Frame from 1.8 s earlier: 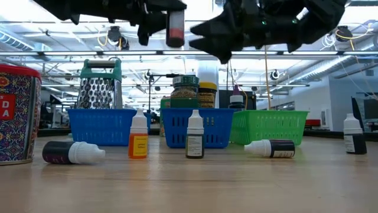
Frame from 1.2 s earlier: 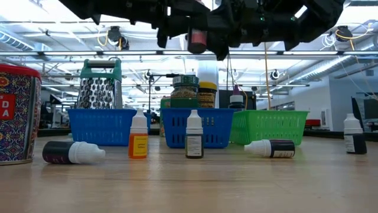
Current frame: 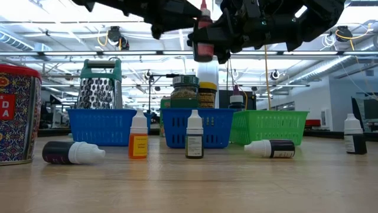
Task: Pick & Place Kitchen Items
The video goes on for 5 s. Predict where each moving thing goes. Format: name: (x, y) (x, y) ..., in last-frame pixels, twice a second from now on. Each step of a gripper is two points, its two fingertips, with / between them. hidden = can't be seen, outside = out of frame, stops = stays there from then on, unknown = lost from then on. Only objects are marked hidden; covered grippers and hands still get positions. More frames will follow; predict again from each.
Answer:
red food coloring bottle: (204, 32) (229, 37) (255, 42) (265, 62) (259, 79) (257, 93) (256, 93) (256, 93) (255, 105) (254, 114) (254, 114)
robot's left gripper: (199, 22)/(201, 13) (179, 35)/(182, 30) (177, 40)/(179, 36) (180, 35)/(182, 31) stops
robot's right gripper: (192, 40)/(191, 44) (206, 42)/(204, 46) (245, 47)/(243, 51) (253, 70)/(252, 72) (248, 88)/(248, 90) (247, 103)/(247, 103) (246, 103)/(247, 104) (245, 102)/(247, 103) (245, 101)/(246, 103) (244, 95)/(245, 97) (244, 75)/(246, 78)

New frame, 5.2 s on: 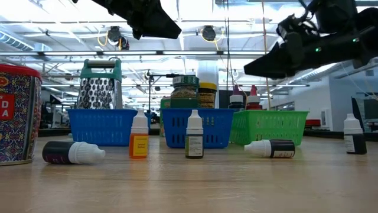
robot's right gripper: (246, 68)/(247, 71) (274, 44)/(266, 51) (309, 36)/(295, 53) outside/(341, 12) outside outside outside outside outside outside outside

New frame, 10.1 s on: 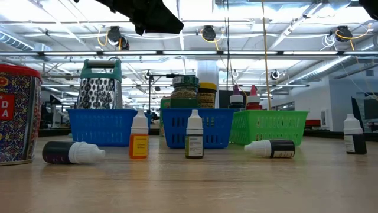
orange Mini Wheats cereal box: hidden hidden hidden hidden (326, 35) (279, 50) (247, 50) (226, 48) (221, 45) (216, 41) (210, 33)
robot's left gripper: (182, 30)/(184, 26) (182, 30)/(184, 26) (182, 30)/(184, 26) (182, 30)/(184, 26) (184, 25)/(186, 21) (184, 24)/(187, 20) (187, 18)/(190, 10) (193, 19)/(195, 8) (194, 22)/outside (202, 38)/(206, 14) (203, 40)/(207, 18)
robot's right gripper: outside outside outside outside (328, 14)/(329, 18) (285, 35)/(286, 39) (252, 29)/(253, 32) (238, 38)/(238, 41) (224, 23)/(224, 26) (223, 23)/(223, 27) (224, 17)/(224, 20)

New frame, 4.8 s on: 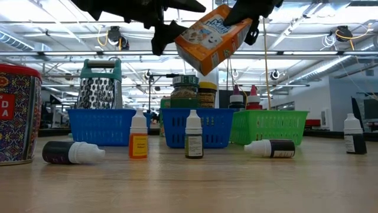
orange Mini Wheats cereal box: (213, 39) (206, 25) (201, 15) (201, 20) (197, 28) (181, 25) (166, 22) (149, 41) (132, 63) (132, 79) (135, 86)
robot's left gripper: (203, 38)/(207, 15) (203, 39)/(207, 17) (206, 25)/(207, 12) (206, 29)/(207, 17) (204, 36)/(205, 25) (200, 32)/(201, 23) (171, 32)/(173, 25) (153, 45)/(155, 40) (138, 67)/(139, 63) (137, 83)/(139, 78) (139, 89)/(142, 85)
robot's right gripper: (224, 20)/(224, 23) (221, 2)/(220, 6) (216, 2)/(216, 6) (225, 17)/(224, 24) (234, 29)/(232, 42) (239, 32)/(236, 45) (251, 49)/(248, 57) (263, 34)/(259, 45) (264, 28)/(260, 39) stops

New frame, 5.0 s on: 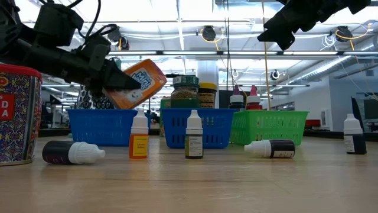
orange Mini Wheats cereal box: (135, 86) (132, 98) (131, 105) (129, 102) (122, 111) stops
robot's left gripper: (139, 89)/(142, 85) (140, 87)/(143, 80) (143, 76)/(144, 72) (144, 71)/(145, 69) (141, 73)/(145, 70) (143, 53)/(144, 45) (137, 17)/(130, 1) outside outside outside outside

